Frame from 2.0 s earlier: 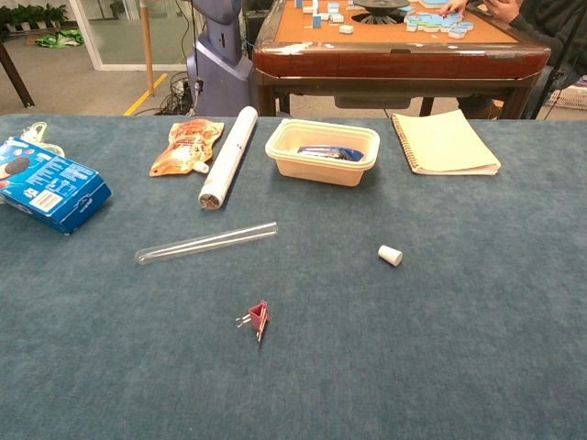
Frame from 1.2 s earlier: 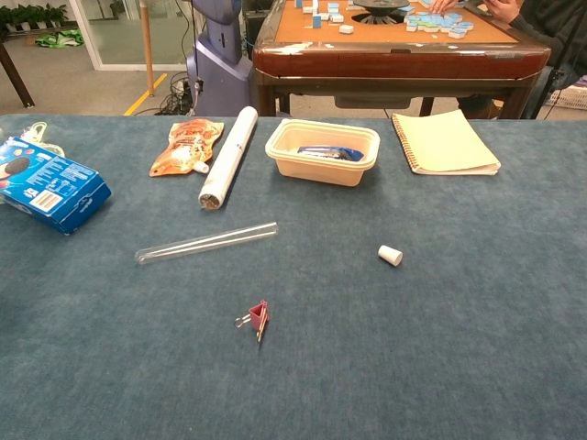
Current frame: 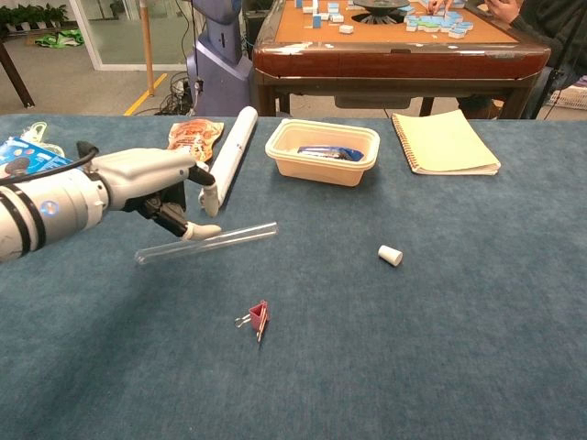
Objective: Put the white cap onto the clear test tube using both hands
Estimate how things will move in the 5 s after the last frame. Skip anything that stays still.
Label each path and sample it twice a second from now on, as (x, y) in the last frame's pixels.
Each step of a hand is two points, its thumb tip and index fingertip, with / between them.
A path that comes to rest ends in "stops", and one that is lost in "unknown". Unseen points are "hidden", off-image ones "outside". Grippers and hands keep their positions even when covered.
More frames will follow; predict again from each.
clear test tube: (206, 243) (206, 243) (205, 248) (202, 256) (202, 256) (201, 241) (190, 215) (163, 203) (159, 200) (156, 201) (147, 199)
left robot hand: (219, 229)/(213, 214) (234, 245)/(238, 222) (242, 255)/(238, 236) (220, 265)/(223, 246) (205, 267)/(211, 248) (203, 254)/(208, 234) (189, 230)/(195, 210) (161, 220)/(168, 199) (156, 217)/(162, 195) (154, 218)/(160, 196) (146, 217)/(151, 194)
right robot hand: outside outside outside outside outside outside outside (565, 201)/(507, 214) (479, 236)/(438, 253) (446, 247)/(412, 265) (425, 239)/(396, 259)

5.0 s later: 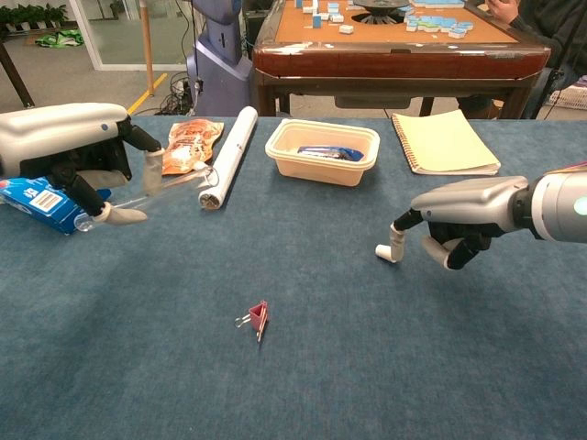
clear test tube: (147, 199) (144, 200) (147, 197) (147, 201) (148, 202) (145, 203) (144, 204) (140, 203) (137, 203) (135, 202) (149, 181)
white cap: (388, 254) (378, 244) (378, 244) (378, 244) (378, 244) (378, 244) (378, 244) (378, 244) (378, 244) (379, 245) (362, 192)
left robot hand: (146, 217)/(151, 194) (142, 217)/(148, 194) (146, 215)/(151, 192) (146, 218)/(152, 196) (146, 220)/(152, 198) (144, 221)/(150, 199) (143, 222)/(149, 201) (139, 221)/(145, 199) (137, 220)/(142, 198) (134, 218)/(139, 197) (149, 200)/(151, 179)
right robot hand: (425, 239)/(396, 259) (413, 223)/(381, 241) (415, 187)/(393, 207) (404, 204)/(389, 205) (402, 233)/(388, 200) (402, 244)/(385, 212) (390, 245)/(382, 225) (387, 248)/(377, 233) (384, 249)/(375, 235) (382, 249)/(376, 236) (367, 196)/(361, 181)

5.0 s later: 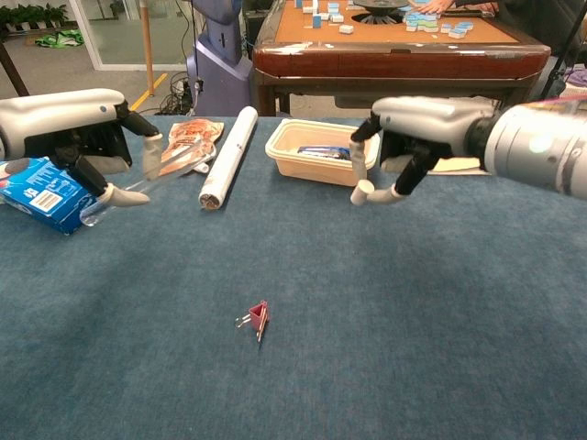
clear test tube: (149, 181) (205, 176) (222, 171) (233, 165) (239, 165) (243, 166) (242, 161) (236, 162) (214, 160) (216, 200) (237, 240)
white cap: (362, 192) (337, 83) (325, 89) (318, 94) (311, 97) (306, 101) (305, 104) (303, 109) (308, 151) (302, 200) (316, 243)
left robot hand: (149, 200)/(151, 179) (203, 193)/(204, 173) (219, 190)/(220, 170) (231, 185)/(232, 165) (239, 184)/(240, 163) (245, 182)/(245, 162) (246, 178)/(246, 159) (243, 177)/(241, 159) (227, 174)/(225, 155) (226, 214)/(226, 194) (246, 251)/(246, 233)
right robot hand: (367, 196)/(361, 181) (346, 89)/(338, 71) (335, 94)/(327, 74) (328, 99)/(320, 79) (321, 101)/(314, 81) (316, 106)/(309, 87) (308, 116)/(305, 93) (306, 123)/(303, 101) (322, 136)/(275, 68) (402, 97)/(354, 21) (468, 87)/(422, 12)

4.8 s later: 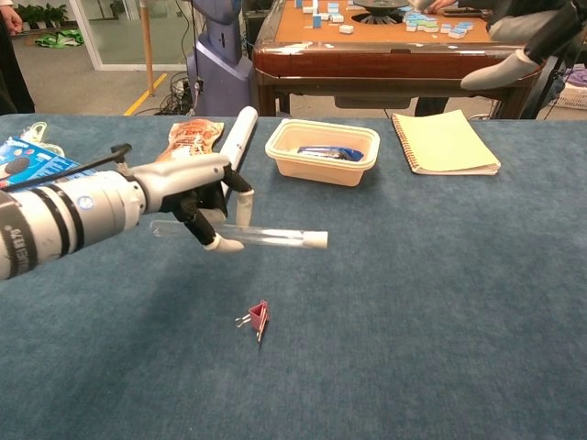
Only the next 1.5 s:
clear test tube: (233, 234) (243, 249) (246, 255) (246, 254)
white cap: (315, 239) (319, 250) stops
left robot hand: (242, 247)/(242, 228) (251, 258)/(253, 241) (232, 245)/(239, 223) (106, 199)/(123, 165)
right robot hand: (463, 84)/(415, 6) (476, 92)/(433, 20) (511, 98)/(467, 27) outside

